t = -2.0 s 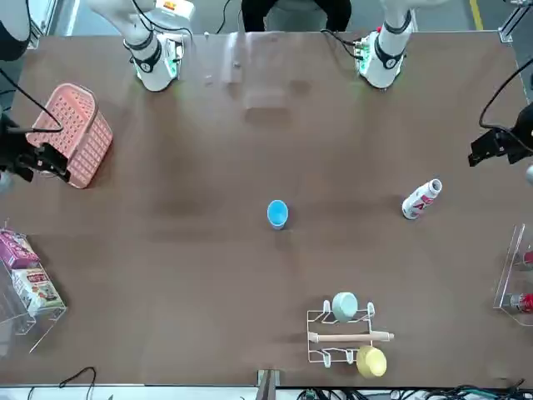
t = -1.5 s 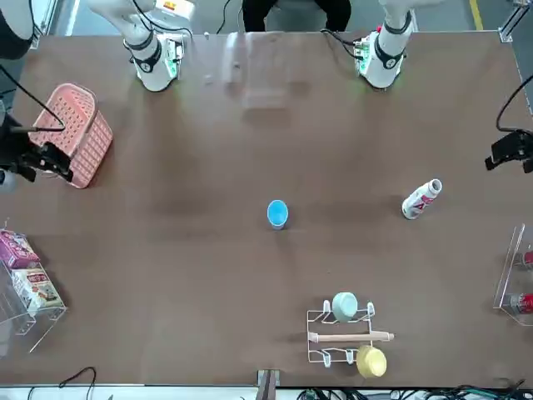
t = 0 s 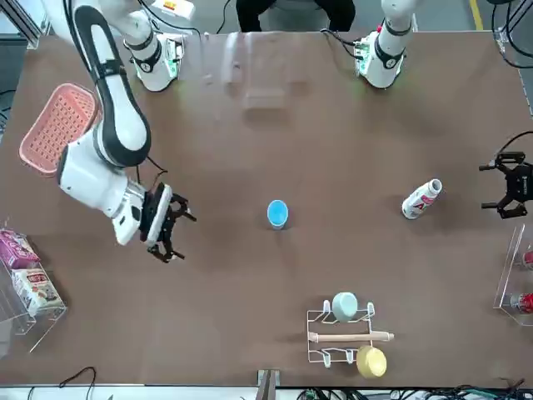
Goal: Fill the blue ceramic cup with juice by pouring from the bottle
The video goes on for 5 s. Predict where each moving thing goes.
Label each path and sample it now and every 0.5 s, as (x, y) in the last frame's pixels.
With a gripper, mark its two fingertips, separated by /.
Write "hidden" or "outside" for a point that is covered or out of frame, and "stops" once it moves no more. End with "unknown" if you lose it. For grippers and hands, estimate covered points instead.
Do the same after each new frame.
white juice bottle with pink label: (421, 199) (421, 199) (421, 199) (421, 199) (421, 199) (421, 199) (422, 199) (424, 200) (418, 201) (398, 198) (386, 203)
left gripper: (183, 258)/(196, 220) (214, 249)/(222, 214) (236, 241)/(243, 209) (251, 231)/(257, 201) (257, 230)/(263, 199) (258, 235)/(264, 204) (261, 238)/(267, 208) (266, 238)/(272, 208) (268, 236)/(274, 206) (272, 232)/(277, 203) (277, 228)/(281, 205)
right gripper: (481, 206)/(479, 168) (462, 205)/(462, 170) (442, 207)/(443, 174) (431, 213)/(433, 182) (425, 217)/(426, 186) (416, 216)/(417, 185) (411, 213)/(413, 187) (413, 212)/(415, 191) (408, 212)/(411, 193) (388, 211)/(391, 192) (377, 215)/(381, 196)

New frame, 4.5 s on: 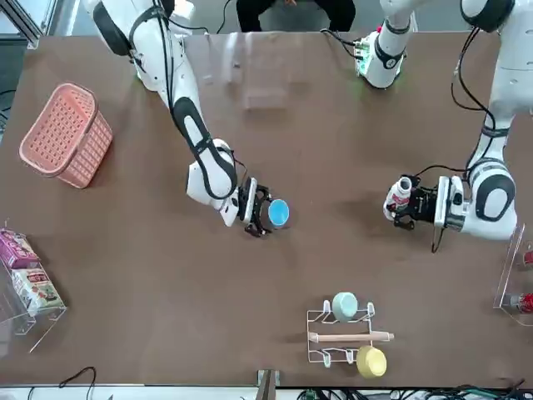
white juice bottle with pink label: (398, 198) (386, 203) (378, 207) (371, 208) (363, 213) (355, 217) (338, 216) (326, 214) (319, 212) (312, 211) (309, 210)
right gripper: (388, 211)/(391, 192) (377, 215)/(381, 196) (369, 218)/(372, 199) (362, 219)/(364, 200) (354, 224)/(356, 205) (346, 229)/(348, 210) (330, 229)/(331, 209) (320, 227)/(320, 207) (313, 224)/(313, 204) (307, 223)/(307, 203) (305, 223)/(304, 203)

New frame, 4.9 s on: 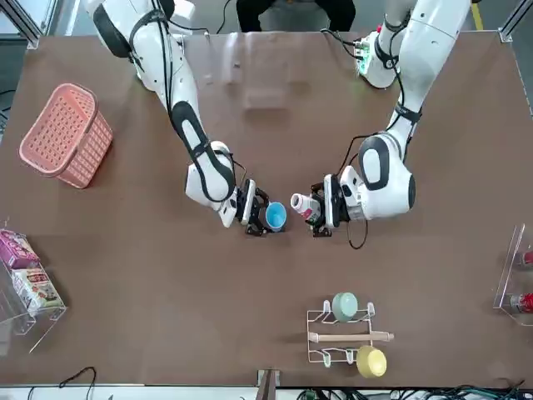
white juice bottle with pink label: (310, 210) (308, 212) (307, 212) (306, 212) (311, 216) (311, 216) (312, 218) (309, 220) stops
right gripper: (305, 223)/(304, 202) (304, 225)/(303, 205) (303, 224)/(302, 204) (302, 224)/(301, 204) (306, 227)/(306, 208) (307, 228)/(306, 208) (308, 230)/(307, 209) (307, 232)/(305, 211) stops

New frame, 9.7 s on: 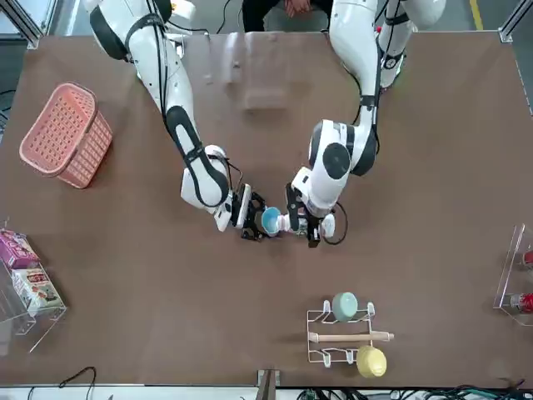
white juice bottle with pink label: (306, 224) (305, 227) (305, 229) (311, 230) (344, 225) (390, 213) (417, 205) (435, 214) (432, 219) stops
left gripper: (270, 237)/(274, 217) (269, 237)/(274, 216) (269, 238)/(273, 216) (268, 238)/(273, 215) (266, 239)/(272, 213) (264, 240)/(271, 211) (263, 241)/(270, 210) (255, 242)/(262, 211) (220, 257)/(231, 224) (162, 279)/(177, 245) (102, 291)/(128, 269)
right gripper: (308, 237)/(303, 215) (307, 239)/(303, 217) (305, 241)/(303, 219) (309, 242)/(308, 220) (339, 237)/(339, 215) (381, 225)/(382, 205) (409, 218)/(411, 198) (426, 226)/(425, 206) (423, 230)/(421, 211) stops

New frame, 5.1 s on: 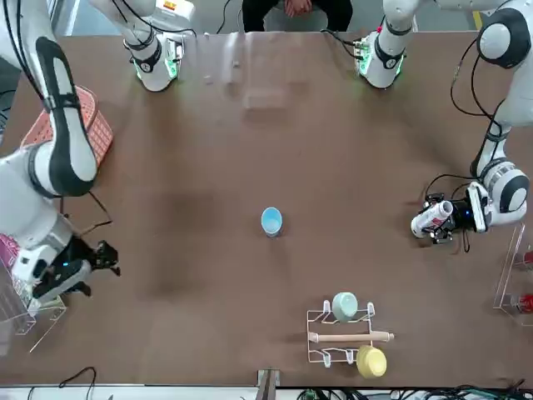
left gripper: (90, 293)/(119, 273) (80, 269)/(100, 252) (70, 244)/(81, 232) (60, 219)/(62, 211) (64, 213)/(66, 202) stops
right gripper: (423, 231)/(421, 210) (427, 233)/(424, 208) (431, 235)/(427, 207) (435, 238)/(430, 205) (443, 235)/(437, 201) (459, 231)/(452, 198) (485, 232)/(476, 194) (460, 250)/(449, 208) (436, 264)/(419, 223) (427, 267)/(403, 231) (438, 253)/(408, 223)

